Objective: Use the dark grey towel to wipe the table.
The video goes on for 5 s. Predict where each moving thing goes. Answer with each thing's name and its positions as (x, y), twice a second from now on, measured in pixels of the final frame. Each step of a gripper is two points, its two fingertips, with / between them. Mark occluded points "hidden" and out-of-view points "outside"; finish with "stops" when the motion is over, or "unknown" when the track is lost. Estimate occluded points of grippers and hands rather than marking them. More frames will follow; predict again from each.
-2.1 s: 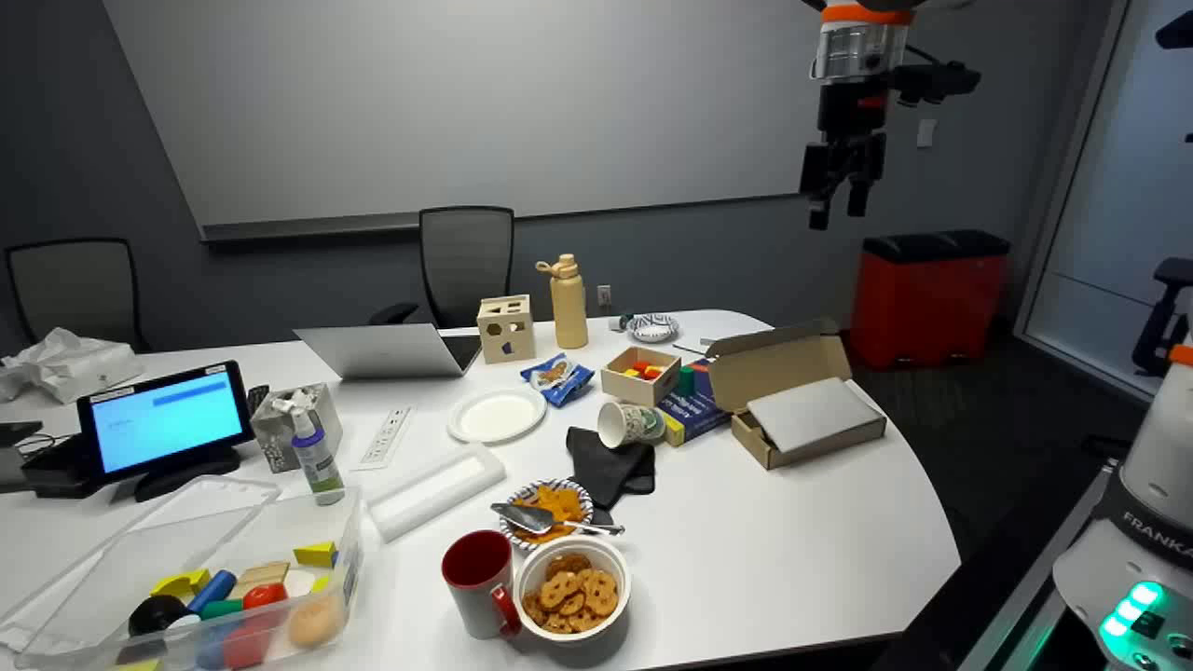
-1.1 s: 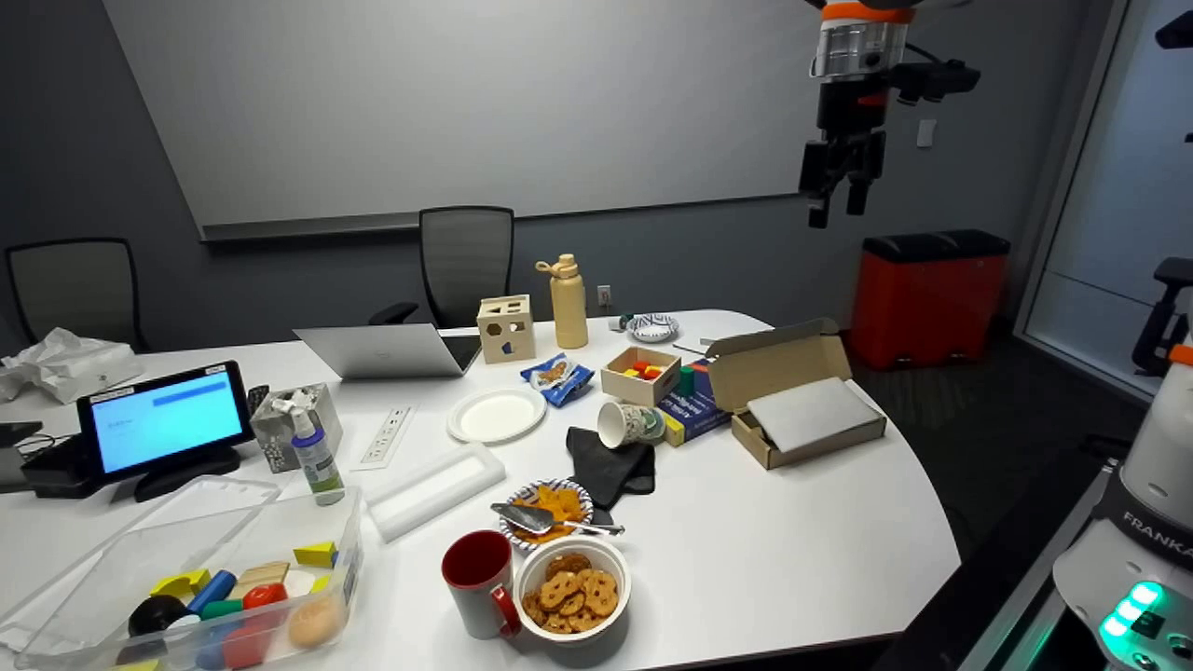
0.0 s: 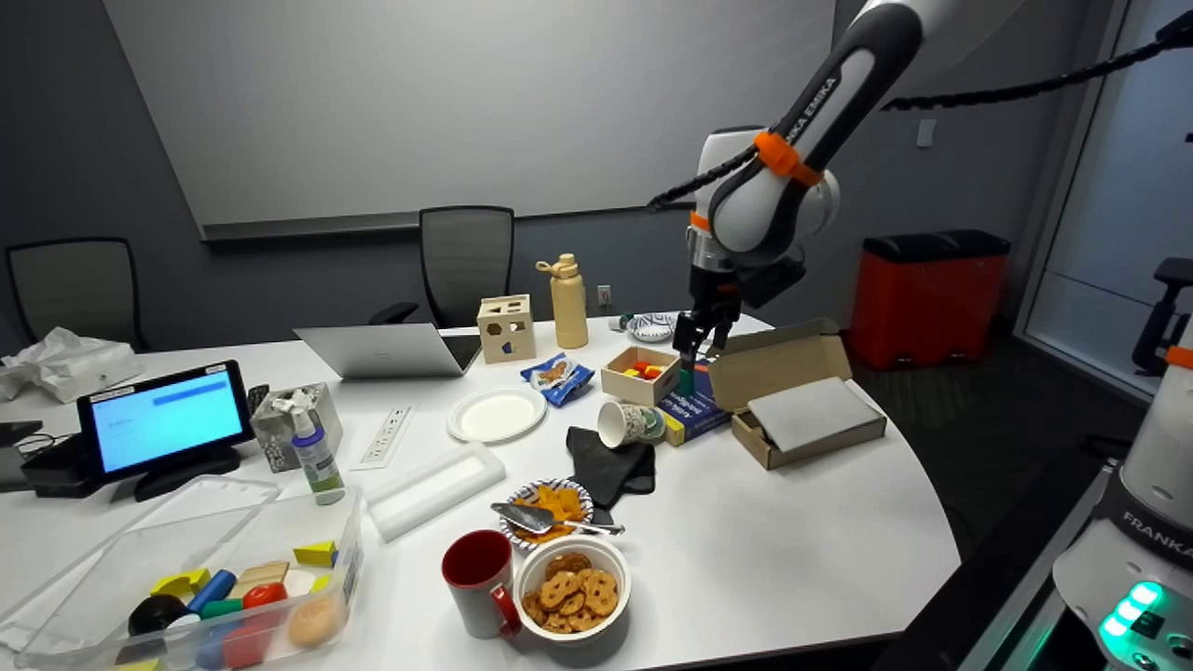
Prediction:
dark grey towel: (610, 466) (610, 466) (610, 466) (609, 466) (598, 462) (609, 464) (650, 490) (695, 517) (720, 527) (731, 542) (740, 560)
patterned paper cup: (630, 425) (630, 425) (630, 425) (626, 423) (619, 421) (622, 421) (647, 434) (666, 447) stops
gripper: (717, 348)/(689, 369) (675, 408)/(650, 431) (649, 438)/(625, 462) (640, 457)/(620, 484) (628, 464)/(619, 478) (634, 468)/(632, 472) (679, 485)/(677, 489) (727, 530)/(724, 534) (752, 541)/(749, 545) (754, 543)/(750, 547) (761, 571)/(758, 576)

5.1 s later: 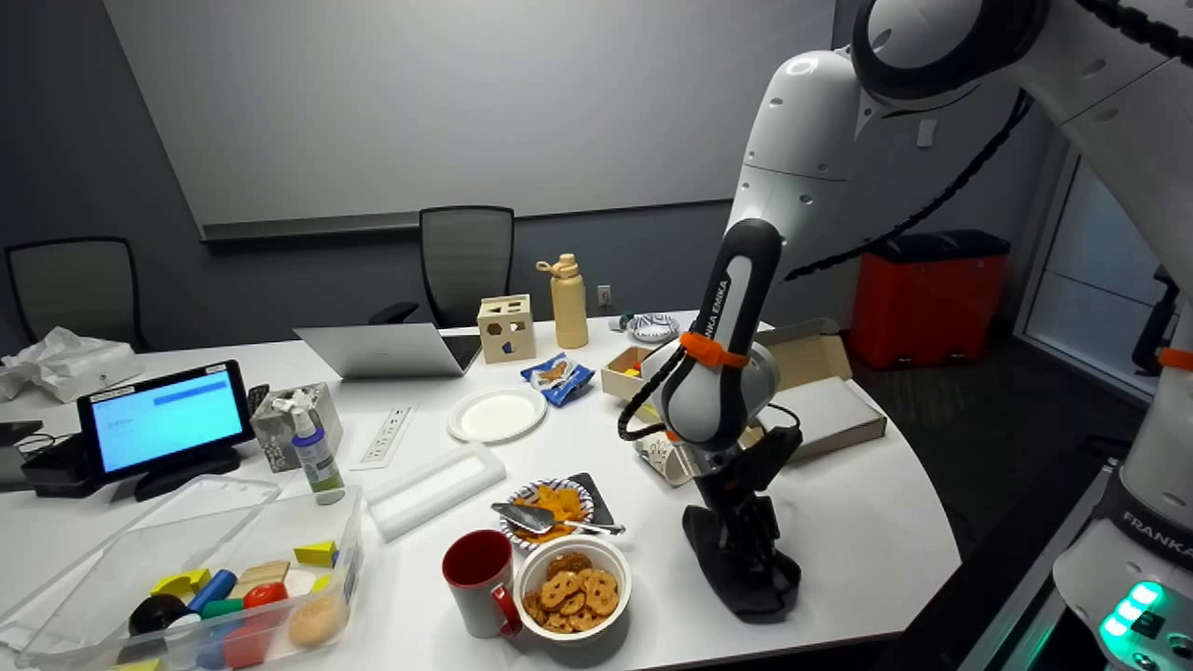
dark grey towel: (742, 565) (798, 553) (835, 520) (784, 515) (739, 515) (731, 545) (779, 559) (834, 554) (829, 538) (767, 533) (719, 539)
gripper: (773, 576)/(770, 581) (836, 571)/(831, 575) (859, 537)/(853, 540) (803, 523)/(798, 526) (754, 528)/(750, 531) (755, 561)/(751, 565) (807, 582)/(803, 587) (869, 576)/(864, 580) (874, 553)/(869, 557) (789, 538)/(784, 541) (741, 553)/(737, 558)

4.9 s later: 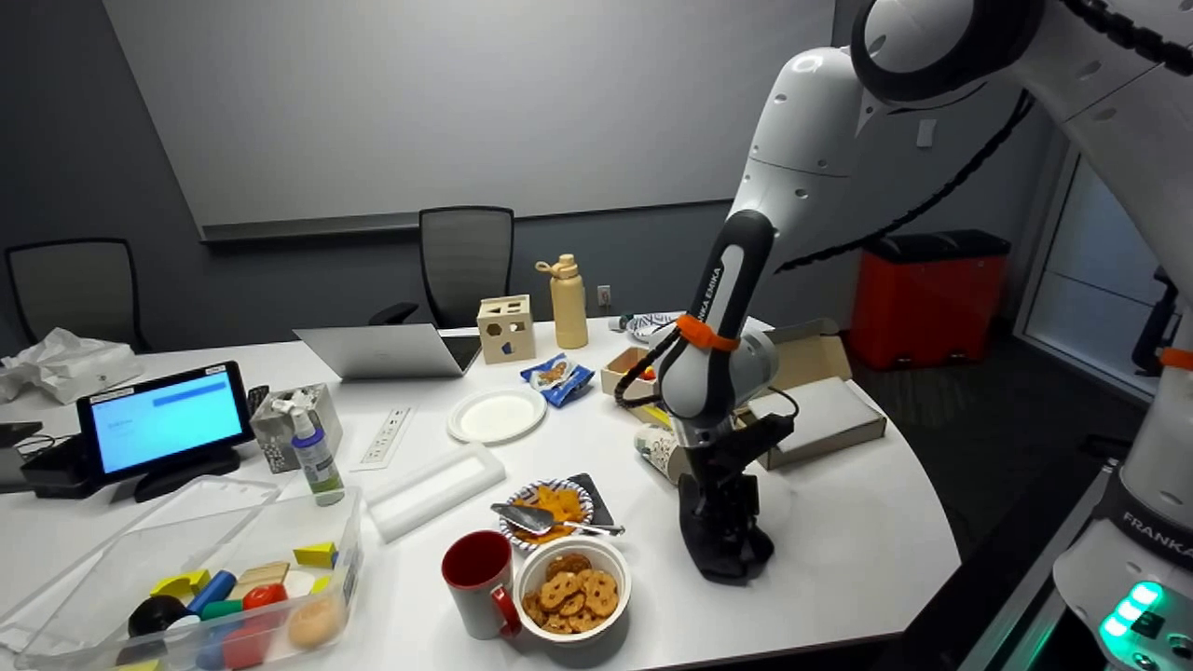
dark grey towel: (721, 529) (719, 562) (755, 576) (823, 566) (842, 542) (794, 535) (736, 538) (718, 541) (696, 509) (670, 441) (643, 417)
gripper: (746, 547)/(741, 551) (743, 579)/(740, 584) (784, 595)/(781, 601) (855, 583)/(851, 588) (877, 560)/(872, 564) (816, 545)/(812, 549) (758, 555)/(754, 560) (743, 562)/(739, 567) (723, 521)/(718, 526) (694, 440)/(689, 445) (665, 420)/(661, 424)

